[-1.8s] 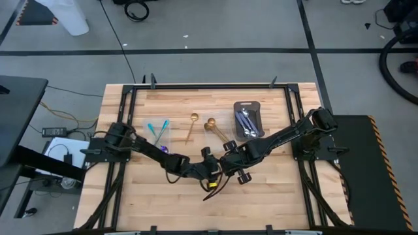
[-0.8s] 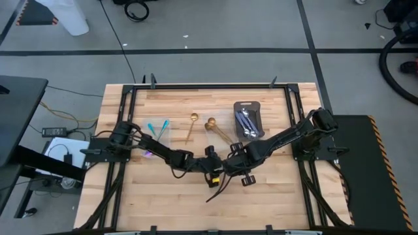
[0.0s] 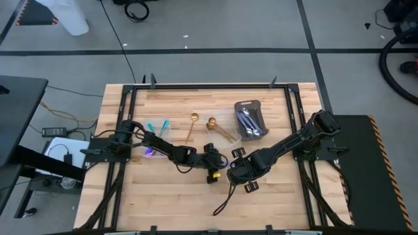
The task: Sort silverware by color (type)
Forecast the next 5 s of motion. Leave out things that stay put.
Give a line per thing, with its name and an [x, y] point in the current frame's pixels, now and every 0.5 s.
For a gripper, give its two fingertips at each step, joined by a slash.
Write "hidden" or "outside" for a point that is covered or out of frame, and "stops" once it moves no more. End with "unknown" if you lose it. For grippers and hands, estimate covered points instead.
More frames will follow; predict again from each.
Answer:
silver spoon: [227, 161] [227, 161] [227, 161] [227, 161] [226, 161] [224, 161] [222, 161] [219, 160] [216, 159] [207, 155] [202, 148]
robot's left gripper: [220, 166]/[220, 168] [216, 167]/[216, 168] [213, 167]/[213, 168] [214, 167]/[214, 171] [209, 161]/[210, 165] [211, 163]/[211, 167] [215, 161]/[213, 171] [216, 159]/[214, 168] [213, 164]/[213, 166] [200, 159]/[200, 161] [192, 148]/[192, 149]
robot's right gripper: [239, 174]/[238, 170] [240, 173]/[239, 170] [239, 173]/[238, 169] [235, 169]/[235, 164] [231, 165]/[233, 158] [231, 166]/[231, 165] [227, 168]/[227, 168] [225, 170]/[225, 170] [225, 171]/[225, 170] [228, 167]/[229, 162] [230, 161]/[231, 156]

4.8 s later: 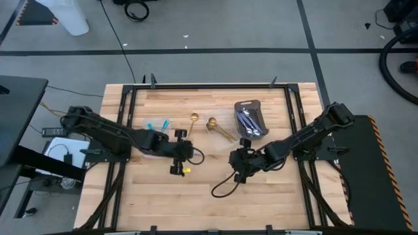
silver spoon: [199, 151] [206, 142] [214, 131] [219, 119] [219, 111] [219, 106] [219, 106] [222, 106] [229, 108] [238, 114] [248, 119]
robot's left gripper: [191, 153]/[191, 154] [195, 140]/[195, 142] [210, 130]/[210, 132] [212, 117]/[212, 119] [214, 111]/[215, 113] [215, 109]/[215, 111] [215, 109]/[215, 111] [217, 111]/[218, 118] [210, 120]/[212, 128] [203, 126]/[205, 133] [199, 128]/[201, 135]
robot's right gripper: [229, 163]/[230, 158] [229, 157]/[230, 152] [223, 149]/[225, 144] [222, 129]/[225, 123] [226, 121]/[228, 111] [219, 111]/[220, 100] [209, 108]/[210, 102] [211, 107]/[211, 105] [216, 111]/[217, 109] [229, 110]/[230, 108] [245, 115]/[247, 114]

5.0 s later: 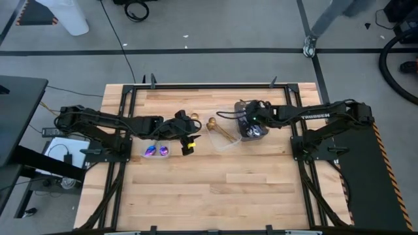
gold spoon: [191, 127] [191, 127] [191, 127] [191, 127] [191, 127] [191, 127] [192, 126] [194, 125] [196, 123] [202, 119] [212, 127]
robot's left gripper: [199, 128]/[201, 135] [199, 129]/[200, 135] [194, 131]/[196, 138] [193, 131]/[196, 136] [191, 125]/[195, 129] [189, 126]/[194, 130] [190, 130]/[192, 133] [191, 132]/[192, 132] [192, 124]/[193, 125] [200, 121]/[200, 121] [210, 130]/[210, 130]
robot's right gripper: [245, 115]/[247, 114] [251, 122]/[253, 121] [247, 124]/[251, 121] [244, 114]/[248, 111] [236, 126]/[240, 121] [232, 133]/[235, 128] [230, 134]/[233, 129] [230, 135]/[233, 129] [228, 135]/[231, 129] [227, 136]/[230, 131] [227, 139]/[229, 133]

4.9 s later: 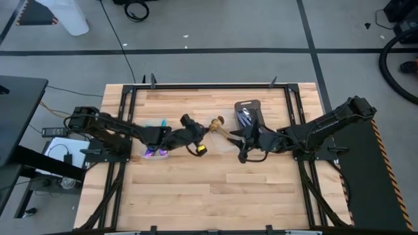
gold spoon: [211, 127] [215, 126] [217, 124] [219, 125] [219, 131] [220, 132] [221, 132] [223, 130] stops
robot's left gripper: [208, 128]/[209, 129] [214, 127]/[215, 128] [218, 124]/[218, 125] [220, 125]/[220, 126] [222, 131]/[222, 131] [222, 134]/[222, 134] [223, 134]/[223, 138] [209, 133]/[209, 138] [197, 139]/[198, 145] [196, 139]/[197, 144] [193, 138]/[194, 143]
robot's right gripper: [227, 138]/[230, 133] [227, 140]/[229, 134] [226, 139]/[228, 132] [226, 139]/[228, 132] [222, 138]/[223, 130] [215, 138]/[216, 131] [216, 135]/[216, 134] [227, 124]/[228, 123] [226, 128]/[227, 127] [226, 133]/[227, 132] [225, 134]/[226, 133]

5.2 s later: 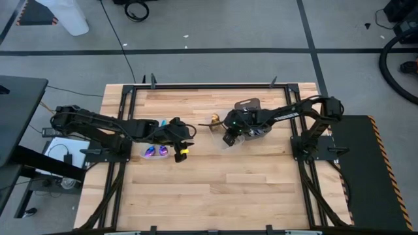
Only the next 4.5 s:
robot's left gripper: [193, 138]/[194, 143] [192, 136]/[193, 142] [177, 133]/[177, 138] [163, 130]/[163, 135] [163, 137]/[162, 142] stops
robot's right gripper: [226, 134]/[227, 132] [226, 129]/[229, 125] [239, 119]/[241, 115] [255, 114]/[256, 109] [260, 115]/[260, 112] stops

